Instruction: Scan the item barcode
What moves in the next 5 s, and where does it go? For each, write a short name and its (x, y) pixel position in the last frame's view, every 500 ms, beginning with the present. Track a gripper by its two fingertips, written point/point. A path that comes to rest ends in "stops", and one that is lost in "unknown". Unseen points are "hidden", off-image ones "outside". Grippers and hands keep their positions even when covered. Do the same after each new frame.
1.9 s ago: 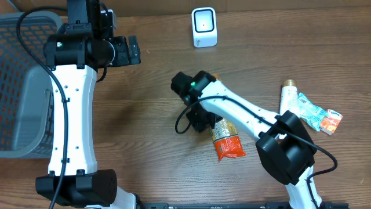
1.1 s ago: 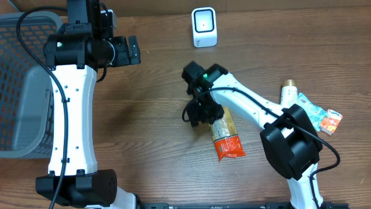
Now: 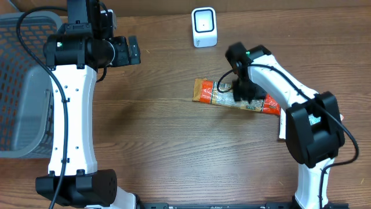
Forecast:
spaghetti packet with orange ends: (237, 97) (236, 99) (233, 110) (231, 117) (230, 118) (229, 116) (223, 114) (215, 114) (215, 114) (208, 115) (201, 115)
robot's right gripper: (242, 99)/(256, 98) (205, 68)/(218, 72) (188, 100)/(199, 103) (198, 115)/(212, 115) (256, 101)/(273, 106) (253, 106)/(268, 111) (223, 107)/(235, 105) (219, 105)/(234, 104) (237, 102)/(251, 103) (218, 106)/(232, 103) (212, 100)/(227, 99)

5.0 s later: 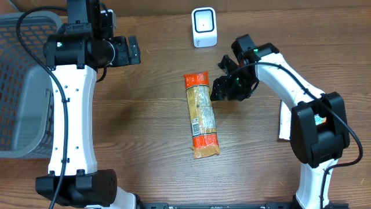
spaghetti packet with orange ends: (201, 115) (201, 115) (202, 117) (203, 120) (206, 101) (220, 76) (219, 87) (214, 103) (209, 111) (203, 114) (197, 109)
robot's right gripper: (212, 100)/(227, 99) (202, 120)/(216, 118) (207, 120)/(210, 119) (211, 125)/(213, 125) (208, 104)/(209, 105) (229, 78)/(229, 78) (225, 95)/(225, 95) (216, 112)/(216, 112) (208, 119)/(213, 116) (202, 125)/(208, 122) (200, 124)/(201, 123)

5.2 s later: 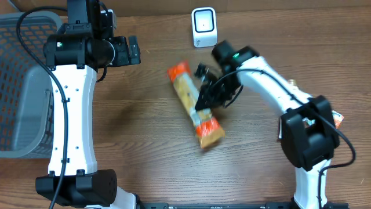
spaghetti packet with orange ends: (195, 105) (219, 42) hidden (196, 3) (190, 9) (190, 17) (192, 25) (219, 27) (265, 93) (273, 108) (273, 108)
robot's right gripper: (198, 107)/(199, 107) (219, 48)/(220, 48) (219, 17)/(220, 16) (207, 8)/(208, 7) (203, 16)/(203, 15) (200, 19)/(200, 18) (205, 30)/(206, 29) (233, 44)/(235, 43) (267, 106)/(268, 106) (271, 89)/(282, 89) (281, 78)/(321, 71)

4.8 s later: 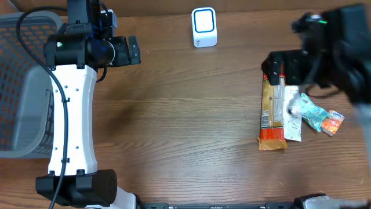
robot's left gripper: (105, 58)/(137, 53) (105, 58)/(137, 53) (105, 58)/(137, 53) (105, 58)/(137, 53) (105, 58)/(137, 53) (105, 58)/(137, 53) (105, 58)/(137, 53) (103, 61)/(136, 56) (98, 72)/(133, 73) (107, 105)/(141, 108) (116, 122)/(147, 124)
robot's right gripper: (265, 67)/(301, 63) (291, 98)/(333, 90) (305, 67)/(351, 62) (282, 109)/(316, 104) (276, 120)/(307, 115) stops

